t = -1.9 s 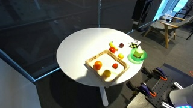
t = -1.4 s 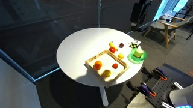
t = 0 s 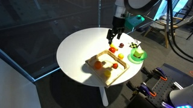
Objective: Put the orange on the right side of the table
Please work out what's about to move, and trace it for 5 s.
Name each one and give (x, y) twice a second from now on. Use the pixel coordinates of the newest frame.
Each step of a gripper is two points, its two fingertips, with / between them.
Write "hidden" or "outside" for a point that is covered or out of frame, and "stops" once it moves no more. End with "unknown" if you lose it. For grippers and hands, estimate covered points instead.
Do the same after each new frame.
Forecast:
gripper: (118, 39)/(111, 44) (115, 41)/(108, 46) (115, 42)/(107, 47) (113, 44)/(106, 49) (109, 50)/(102, 55) (106, 53)/(100, 59) (106, 57)/(100, 62) (105, 57)/(99, 63) (103, 57)/(97, 63) (103, 59)/(97, 64) (102, 60)/(97, 65)

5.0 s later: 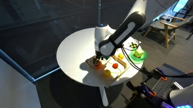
orange: (98, 65) (98, 65) (98, 65) (99, 64) (100, 63) (101, 60) (104, 54) (110, 49) (116, 46) (121, 44) (124, 45)
gripper: (102, 60)/(97, 65) (103, 60)/(97, 65) (103, 60)/(97, 65) (103, 60)/(98, 65) (103, 60)/(99, 65) (104, 58)/(99, 63) (107, 51)/(102, 55) (115, 46)/(108, 49) (121, 45)/(113, 46) (125, 43)/(118, 43) (129, 42)/(122, 42)

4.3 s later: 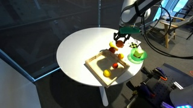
orange: (120, 44) (123, 45) (126, 45) (128, 46) (129, 47) (129, 48) stops
gripper: (124, 43)/(116, 44) (128, 42)/(121, 42) (131, 43)/(124, 44) (132, 45)/(126, 46) (133, 47)/(127, 47) (133, 48)/(127, 48) (134, 47)/(126, 48) (132, 47)/(124, 48) (129, 45)/(121, 46) (129, 42)/(121, 44) (131, 40)/(122, 42)

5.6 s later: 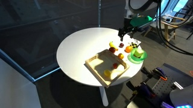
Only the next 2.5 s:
gripper: (131, 38)/(122, 41) (131, 36)/(122, 39) (131, 33)/(122, 37) (133, 32)/(123, 35) (134, 31)/(125, 35) (134, 30)/(125, 34)

